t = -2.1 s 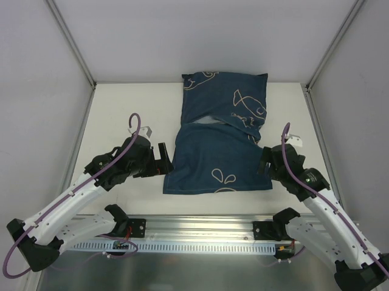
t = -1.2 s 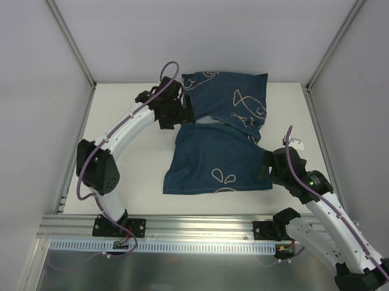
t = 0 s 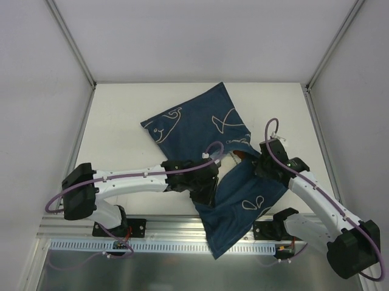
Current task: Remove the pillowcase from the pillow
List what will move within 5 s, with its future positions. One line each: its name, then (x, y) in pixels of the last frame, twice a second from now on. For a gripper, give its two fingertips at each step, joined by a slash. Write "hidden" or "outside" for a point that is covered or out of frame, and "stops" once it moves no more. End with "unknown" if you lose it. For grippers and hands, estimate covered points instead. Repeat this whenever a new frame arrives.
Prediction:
dark blue pillowcase: (216, 166) (216, 167) (216, 167) (216, 167) (204, 168) (192, 168) stops
cream pillow with bear print: (206, 139) (207, 141) (207, 143) (207, 144) (191, 148) (177, 152) (174, 153) (176, 154) (179, 156) stops
robot's left gripper: (210, 204)/(214, 206) (203, 155)/(224, 161) (205, 158)/(223, 168) (211, 159)/(212, 160) (184, 160)/(185, 160) (179, 167)/(179, 166) (180, 169)/(180, 169) (180, 170)/(181, 170) (173, 164)/(192, 163) (217, 161)/(233, 164) (217, 163)/(239, 166)
robot's right gripper: (256, 171)/(258, 172) (260, 161)/(281, 170) (259, 170)/(278, 179) (246, 179)/(264, 187) (251, 181)/(251, 181) (247, 158)/(265, 163) (228, 157)/(249, 156) (246, 162)/(249, 162) (244, 161)/(244, 161) (240, 161)/(240, 161) (244, 163)/(244, 163)

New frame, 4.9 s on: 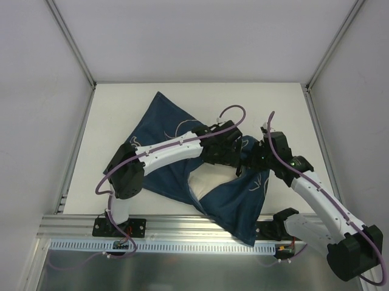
dark blue pillowcase: (190, 169) (192, 169) (192, 173) (187, 183) (183, 178) (180, 170) (178, 165) (170, 161) (161, 159) (157, 161) (155, 163)
cream pillow with bear print: (181, 156) (182, 157) (184, 161) (179, 172) (175, 167) (172, 163) (169, 157) (161, 151) (157, 149) (156, 151) (155, 153)
robot's left gripper: (215, 163)/(236, 166) (222, 168)/(230, 169) (218, 169)/(218, 169) (210, 169)/(210, 169) (203, 157)/(204, 157) (204, 147)/(205, 147) (200, 136)/(200, 136) (186, 125)/(186, 124) (177, 122)/(178, 121) (174, 125)/(174, 125) (166, 125)/(166, 125)
robot's right gripper: (243, 163)/(243, 163) (245, 164)/(245, 164) (249, 160)/(249, 160) (247, 158)/(247, 158) (236, 167)/(240, 168) (225, 181)/(240, 179) (227, 195)/(227, 195) (228, 192)/(228, 192) (227, 188)/(227, 188) (233, 186)/(233, 186) (232, 184)/(232, 184)

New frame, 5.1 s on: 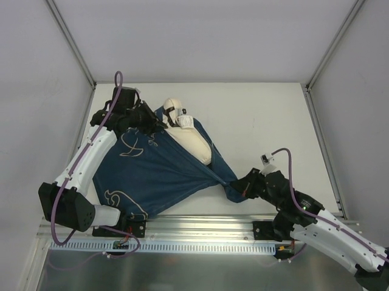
dark blue pillowcase: (155, 164) (158, 166) (168, 168) (167, 169) (167, 169) (167, 169) (167, 169) (171, 170) (168, 165) stops
cream pillow with bear print: (155, 153) (160, 156) (171, 162) (171, 162) (171, 162) (171, 162) (171, 162) (171, 163) (170, 156) (172, 154) (174, 156)
robot's left gripper: (165, 125)/(165, 125) (146, 116)/(146, 116) (179, 124)/(180, 124) (219, 133)/(231, 133) (210, 147)/(226, 150) (209, 150)/(222, 153) (214, 151)/(214, 152) (211, 146)/(212, 146) (204, 135)/(205, 135) (207, 132)/(207, 132) (210, 139)/(211, 138)
robot's right gripper: (231, 184)/(231, 184) (232, 194)/(232, 194) (231, 199)/(233, 199) (238, 192)/(249, 195) (243, 194)/(256, 198) (241, 194)/(254, 197) (239, 193)/(255, 196) (226, 179)/(242, 181) (232, 185)/(232, 185) (217, 183)/(230, 181) (225, 161)/(239, 162)

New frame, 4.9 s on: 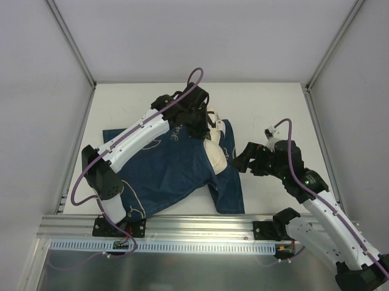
dark blue pillowcase: (170, 165) (171, 165) (171, 165) (171, 165) (171, 165) (177, 165) (214, 149) (217, 148) (217, 148) (216, 149) (204, 151)
cream pillow with bear print: (174, 156) (174, 157) (174, 157) (176, 158) (176, 158) (185, 156) (225, 144) (229, 143) (229, 143) (230, 143) (231, 140)
robot's left gripper: (210, 138)/(210, 138) (212, 140)/(213, 140) (212, 141)/(212, 140) (213, 142)/(214, 142) (213, 142)/(214, 142) (212, 141)/(225, 139) (158, 154)/(176, 147) (145, 176)/(166, 169) (163, 174)/(175, 173) (161, 161)/(161, 161) (135, 140)/(135, 140)
robot's right gripper: (231, 163)/(246, 165) (217, 160)/(227, 160) (212, 158)/(218, 160) (211, 157)/(223, 161) (203, 159)/(215, 163) (222, 155)/(223, 156) (258, 152)/(259, 154) (259, 152)/(260, 154) (258, 153)/(260, 154) (259, 152)/(260, 154) (264, 143)/(266, 145)

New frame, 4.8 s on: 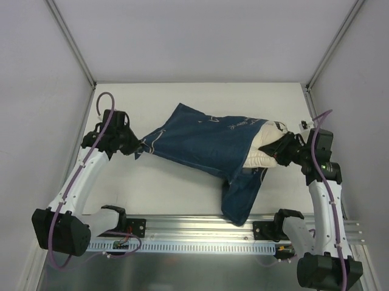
dark blue pillowcase: (208, 152) (195, 149) (188, 156) (176, 171) (169, 181) (168, 184) (167, 182) (168, 174) (184, 167) (196, 162) (197, 160)
cream pillow with bear print: (230, 141) (232, 138) (227, 148) (212, 166) (202, 175) (202, 177) (203, 175) (214, 161) (237, 158) (249, 162) (248, 162)
robot's left gripper: (141, 146)/(141, 145) (115, 136)/(115, 135) (115, 154)/(116, 153) (125, 143)/(142, 130) (183, 138)/(203, 136) (207, 146)/(217, 146) (200, 141)/(201, 140) (159, 130)/(159, 130) (144, 129)/(159, 121) (139, 141)/(156, 131) (164, 161)/(173, 159)
robot's right gripper: (261, 149)/(262, 150) (271, 138)/(273, 139) (257, 157)/(259, 159) (241, 185)/(242, 186) (234, 192)/(235, 193) (234, 192)/(236, 193) (237, 189)/(239, 190) (246, 181)/(248, 182) (268, 168)/(270, 168) (272, 176)/(274, 177) (270, 177)/(273, 178)

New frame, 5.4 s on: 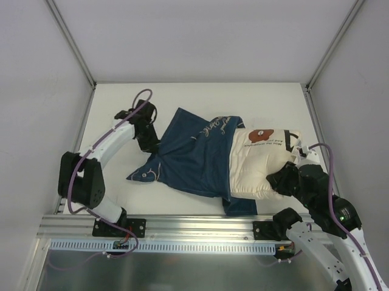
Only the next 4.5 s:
dark blue pillowcase: (197, 159) (181, 157) (172, 156) (169, 164) (169, 162) (166, 154) (163, 149) (164, 149) (146, 149) (123, 140)
cream pillow with bear print: (247, 162) (249, 159) (258, 155) (278, 157) (298, 157) (283, 143) (249, 124) (242, 126) stops
robot's left gripper: (157, 152)/(157, 152) (119, 142)/(119, 142) (118, 141)/(118, 141) (95, 145)/(95, 145) (83, 144)/(83, 143) (101, 151)/(119, 137) (124, 159)/(145, 150) (163, 157)/(185, 157) (181, 147)/(182, 147) (126, 115)/(140, 106)
robot's right gripper: (269, 177)/(272, 177) (274, 173)/(276, 174) (305, 173)/(308, 173) (313, 174)/(316, 175) (321, 175)/(324, 176) (281, 158)/(284, 159) (260, 145)/(262, 146) (254, 149)/(272, 159) (259, 159)/(277, 167) (266, 158)/(286, 166)

